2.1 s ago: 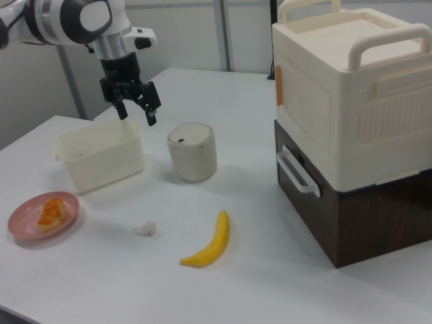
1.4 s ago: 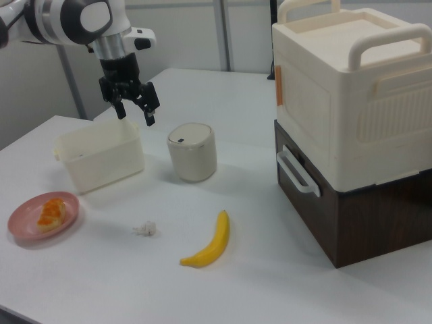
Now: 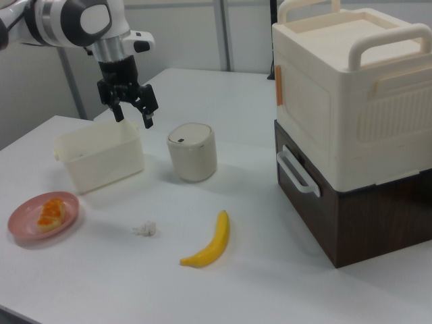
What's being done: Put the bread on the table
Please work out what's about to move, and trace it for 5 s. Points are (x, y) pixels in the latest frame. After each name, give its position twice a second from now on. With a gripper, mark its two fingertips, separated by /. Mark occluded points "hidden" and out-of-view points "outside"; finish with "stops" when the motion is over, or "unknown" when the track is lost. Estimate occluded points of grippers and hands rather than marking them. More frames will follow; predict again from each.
golden bread roll: (51, 215) (51, 215) (51, 215) (51, 215) (51, 215) (51, 215) (50, 215) (49, 214) (52, 209) (66, 194) (88, 188)
gripper: (150, 127)/(123, 122) (131, 147)/(103, 143) (107, 175)/(78, 172) (79, 198)/(48, 199) (66, 213)/(35, 215) (68, 217)/(38, 219) (65, 217)/(36, 219) (59, 221)/(41, 223) (58, 213)/(44, 214) (63, 193)/(49, 194) (101, 193)/(87, 193)

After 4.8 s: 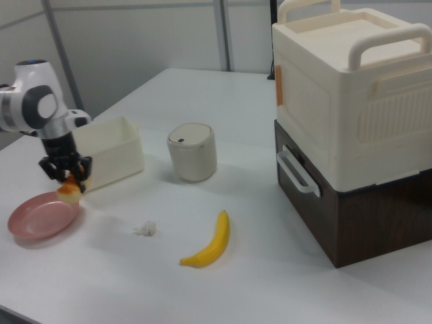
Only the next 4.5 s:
golden bread roll: (73, 186) (105, 190) (109, 199) (108, 208) (109, 213) (111, 218) (111, 221) stops
gripper: (84, 192)/(70, 192) (114, 196)/(100, 195) (128, 208)/(114, 207) (116, 214)/(103, 213) (121, 211)/(93, 210) (124, 201)/(95, 200) (140, 167)/(113, 164) (166, 143)/(141, 137) (164, 134)/(139, 127) (158, 133)/(132, 126)

